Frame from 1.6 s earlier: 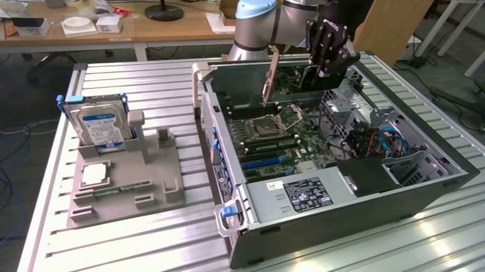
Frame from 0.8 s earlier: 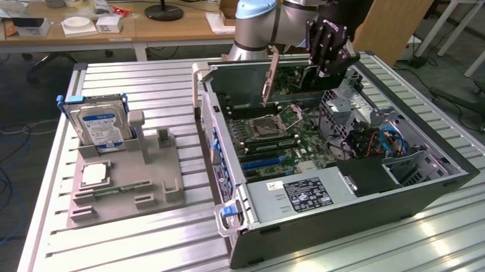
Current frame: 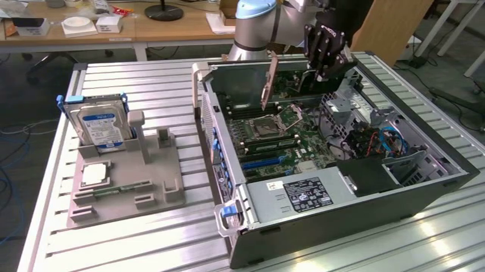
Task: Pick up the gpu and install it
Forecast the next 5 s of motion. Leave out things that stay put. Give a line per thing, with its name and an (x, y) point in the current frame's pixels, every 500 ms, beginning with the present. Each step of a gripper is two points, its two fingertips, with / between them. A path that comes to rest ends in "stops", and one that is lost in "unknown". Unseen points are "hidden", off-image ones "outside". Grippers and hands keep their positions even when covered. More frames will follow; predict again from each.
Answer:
graphics card: (303, 82) (303, 83) (303, 83) (302, 84) (300, 87) (299, 90) (297, 93) (295, 97) (293, 101) (291, 105) (289, 108)
gripper: (310, 83)/(314, 89) (310, 83)/(314, 89) (310, 84)/(313, 89) (309, 84)/(313, 90) (308, 88)/(312, 94) (304, 91)/(308, 97) (303, 93)/(307, 99) (303, 97)/(306, 102) (300, 100)/(303, 106) (297, 104)/(300, 110) (296, 107)/(299, 113)

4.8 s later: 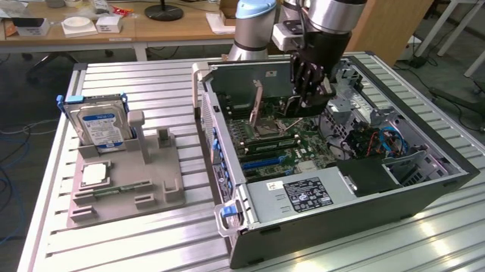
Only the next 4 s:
graphics card: (289, 107) (288, 110) (287, 113) (286, 115) (285, 118) (283, 120) (282, 122) (281, 123) (279, 124)
gripper: (296, 106)/(299, 112) (295, 109)/(298, 115) (294, 112)/(297, 118) (293, 115)/(296, 121) (292, 118)/(295, 124) (291, 120)/(294, 126) (290, 121)/(293, 126) (286, 122)/(289, 128) (285, 124)/(288, 130)

